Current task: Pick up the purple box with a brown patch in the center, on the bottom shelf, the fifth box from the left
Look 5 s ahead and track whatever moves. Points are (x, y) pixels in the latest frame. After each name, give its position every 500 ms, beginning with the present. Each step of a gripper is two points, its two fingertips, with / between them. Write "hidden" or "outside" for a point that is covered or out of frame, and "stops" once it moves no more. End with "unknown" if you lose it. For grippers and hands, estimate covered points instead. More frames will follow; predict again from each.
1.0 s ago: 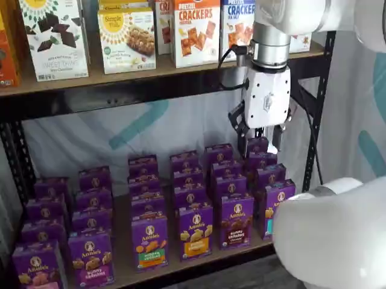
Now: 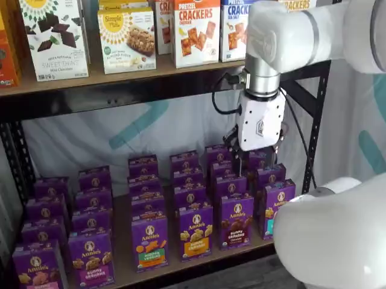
robot gripper: (239, 176)/(272, 170) (233, 194)/(265, 188) (228, 205)/(259, 200) (224, 216)/(254, 211) (221, 226)/(251, 220) (220, 231)/(249, 226) (219, 233)/(247, 228) (219, 230)/(246, 225) (220, 227)/(247, 222) (222, 224)/(249, 219) (224, 222)/(252, 217)

